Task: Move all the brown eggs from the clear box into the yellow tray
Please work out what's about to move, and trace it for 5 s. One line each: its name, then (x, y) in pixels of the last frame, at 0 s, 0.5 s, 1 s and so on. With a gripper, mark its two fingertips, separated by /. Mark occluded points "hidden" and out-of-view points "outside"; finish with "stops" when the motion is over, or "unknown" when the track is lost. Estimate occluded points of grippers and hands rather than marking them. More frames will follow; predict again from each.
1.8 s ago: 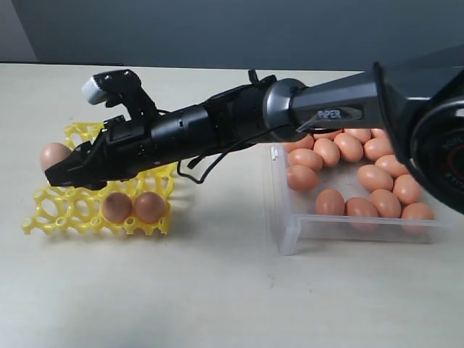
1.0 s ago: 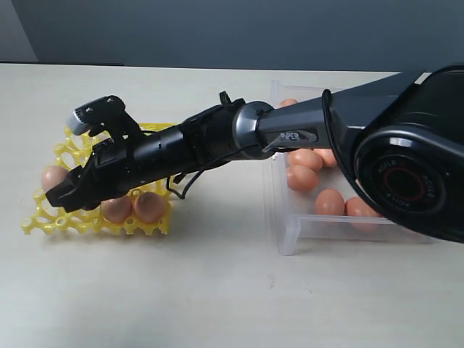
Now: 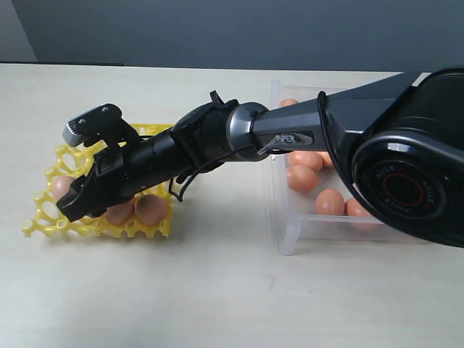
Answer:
brown egg: (66, 191) (66, 193) (71, 197) (86, 209) stops
brown egg: (326, 152) (326, 152) (326, 152) (326, 152) (326, 152) (326, 152) (326, 152) (325, 151) (325, 147) (324, 128) (287, 96)
brown egg: (305, 160) (305, 160) (305, 160) (305, 160) (305, 160) (305, 160) (305, 160) (305, 164) (322, 165) (336, 169) (344, 171)
brown egg: (302, 178) (302, 178) (302, 178) (302, 178) (302, 178) (302, 178) (302, 178) (303, 185) (304, 180) (307, 178) (311, 175)
brown egg: hidden hidden hidden hidden (298, 142) (298, 142) (298, 142) (297, 144) (297, 144) (299, 146) (310, 151)
robot's right gripper: (58, 213)/(82, 195) (58, 214)/(82, 196) (61, 214)/(84, 195) (62, 213)/(87, 192) (68, 146)/(97, 127) (307, 119)/(317, 114) (320, 126)/(337, 119) (312, 156)/(334, 147) (311, 151)/(334, 143) (310, 154)/(335, 145) (266, 104)/(295, 96)

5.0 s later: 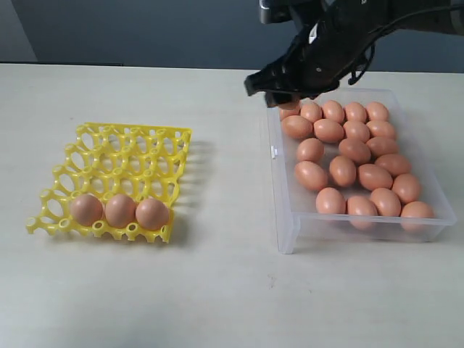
brown egg: (287, 96) (93, 128) (45, 163) (27, 186) (30, 191) (33, 192) (42, 198) (51, 205) stops
brown egg: (311, 175) (314, 171) (315, 168) hidden hidden hidden hidden hidden (315, 167) stops
brown egg: (310, 151) (315, 151) hidden hidden hidden hidden hidden hidden (328, 149) stops
robot's right gripper: (266, 104)/(295, 96) (84, 146)/(113, 132) (27, 197)/(44, 178) (13, 211)/(30, 191) (21, 207)/(40, 189) (24, 211)/(43, 192) (29, 208)/(48, 189) (29, 207)/(52, 186) (126, 147)/(139, 140) (328, 108)/(334, 105) (341, 154)/(353, 151)

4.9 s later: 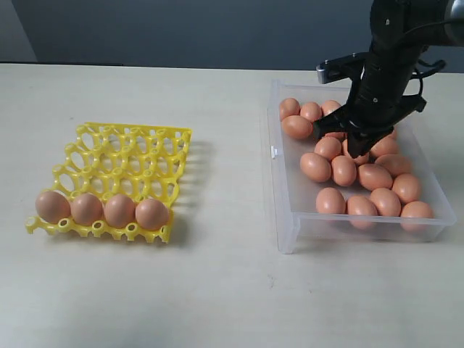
brown egg: (344, 171) (345, 171) (347, 174) (352, 183) (354, 189) (334, 172) (283, 130) (214, 124) (162, 161) (154, 185) (157, 191)
brown egg: (315, 167) (315, 168) (315, 169) (316, 169) (318, 169) (320, 171) (327, 176) (333, 175) (344, 171) (351, 169) (351, 169)
robot's right gripper: (351, 154)/(358, 152) (328, 167)/(352, 161) (327, 175)/(351, 168) (335, 187)/(360, 180) (336, 193)/(362, 186) (340, 179)/(365, 171) (317, 117)/(344, 112) (184, 99)/(207, 91) (144, 153)/(166, 144) (136, 186)/(155, 174) (142, 186)/(160, 170)

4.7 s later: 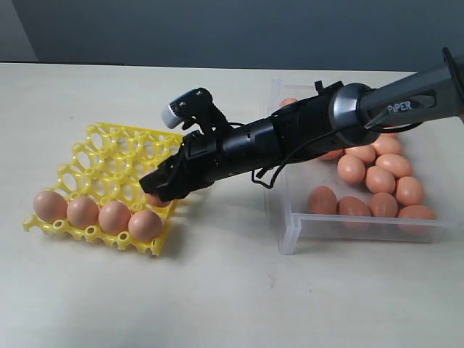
robot's right gripper: (142, 185)/(160, 171) (143, 185)/(161, 170) (144, 185)/(162, 169) (143, 187)/(160, 171) (141, 198)/(157, 181) (134, 191)/(151, 173) (136, 194)/(153, 174) (135, 191)/(152, 169) (129, 131)/(152, 111) (322, 151)/(346, 145) (336, 171)/(362, 163)

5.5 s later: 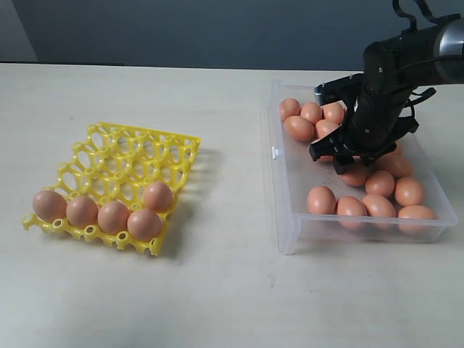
brown egg: (82, 212) (82, 212) (82, 212) (82, 212) (82, 212) (82, 212) (82, 212) (82, 212) (82, 207) (82, 203) (82, 200)
brown egg: (49, 206) (49, 206) (49, 206) (49, 206) (49, 206) (49, 206) (49, 206) (49, 205) (51, 200) (52, 196) (52, 193)
brown egg: (353, 173) (351, 166) (341, 133) (237, 100) (138, 155) (121, 169) (124, 181) (117, 182) (120, 179) (123, 177) (126, 176)
robot's right gripper: (337, 175)/(364, 167) (338, 175)/(364, 167) (326, 130)/(355, 125) (224, 89)/(247, 88) (130, 153)/(148, 142) (112, 168)/(125, 157) (114, 183)/(128, 170) (107, 184)/(123, 171) (109, 183)/(125, 170) (112, 182)/(129, 169) (111, 175)/(135, 159)

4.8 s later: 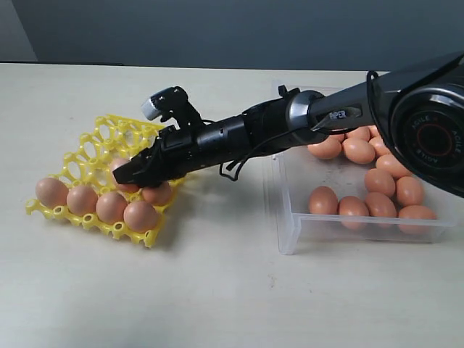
brown egg: (157, 191) hidden hidden hidden (157, 175) stops
brown egg: (325, 147) (325, 147) (325, 147) (325, 147) (325, 147) (325, 147) (325, 147) (325, 148) (326, 149) (301, 126) (193, 103)
yellow egg tray: (120, 178) (120, 178) (120, 178) (117, 173) (114, 169) stops
robot's right gripper: (116, 178)/(133, 165) (105, 159)/(127, 144) (104, 250)/(105, 249) (124, 251)/(125, 250) (134, 254)/(136, 253) (247, 123)/(248, 122) (318, 123)/(328, 115) (316, 147)/(329, 134) (314, 167)/(332, 149) (292, 142)/(314, 129) (157, 94)/(178, 82)

